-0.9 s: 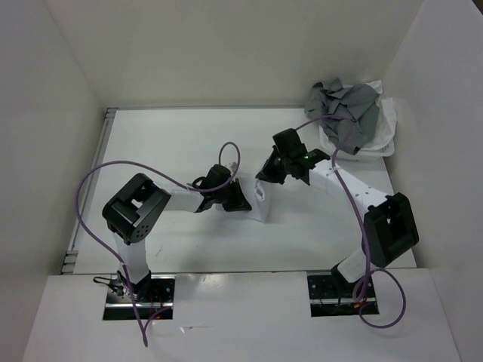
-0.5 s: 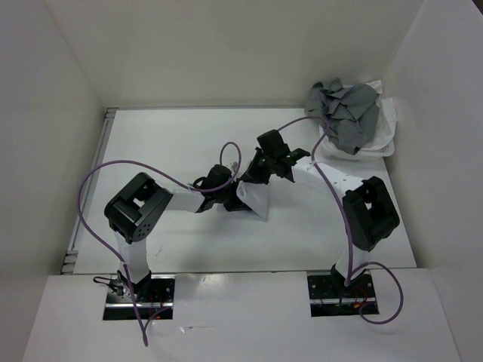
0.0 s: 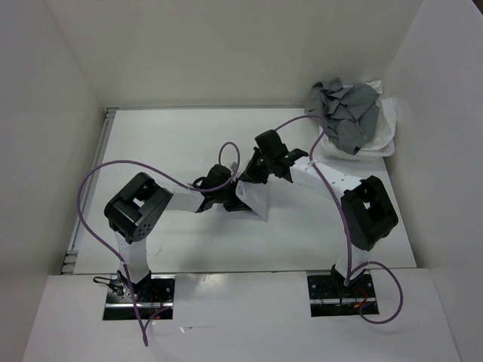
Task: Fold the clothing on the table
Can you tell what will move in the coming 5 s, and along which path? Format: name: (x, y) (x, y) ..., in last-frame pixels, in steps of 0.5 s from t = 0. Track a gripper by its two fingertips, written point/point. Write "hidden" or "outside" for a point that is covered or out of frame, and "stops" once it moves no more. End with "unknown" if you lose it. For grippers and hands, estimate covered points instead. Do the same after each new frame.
white folded garment: (246, 198) (241, 195) (239, 194) (239, 193) (240, 194) (239, 196) (236, 197) stops
robot's left gripper: (252, 208)/(252, 208) (253, 208)/(253, 208) (250, 208)/(250, 208) (244, 202)/(244, 202) (230, 187)/(230, 187) (216, 187)/(216, 187) (213, 188)/(213, 188) (214, 195)/(214, 195) (216, 193)/(216, 193) (216, 193)/(216, 193) (208, 178)/(208, 178)
robot's right gripper: (239, 179)/(239, 179) (230, 178)/(230, 178) (230, 180)/(230, 180) (236, 180)/(236, 180) (239, 179)/(239, 179) (233, 183)/(233, 183) (225, 189)/(225, 189) (223, 191)/(223, 191) (212, 190)/(219, 193) (216, 174)/(227, 178) (246, 184)/(246, 184)

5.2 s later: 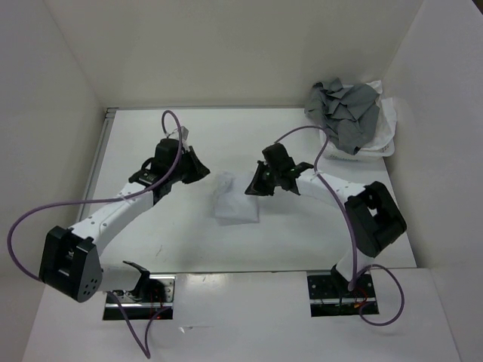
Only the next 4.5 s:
robot's left gripper: (209, 171)/(209, 171) (224, 188)/(224, 188) (223, 191)/(223, 191) (214, 163)/(214, 163) (220, 182)/(220, 182) (222, 214)/(222, 214) (215, 187)/(215, 187) (184, 186)/(186, 185) (155, 198)/(172, 191) (150, 199)/(167, 191)
robot's right gripper: (246, 192)/(246, 192) (244, 203)/(244, 203) (245, 203)/(245, 203) (249, 205)/(249, 205) (248, 196)/(249, 197) (258, 178)/(259, 178) (261, 174)/(263, 176) (274, 181)/(283, 184) (340, 188)/(349, 192) (339, 189)/(348, 198)

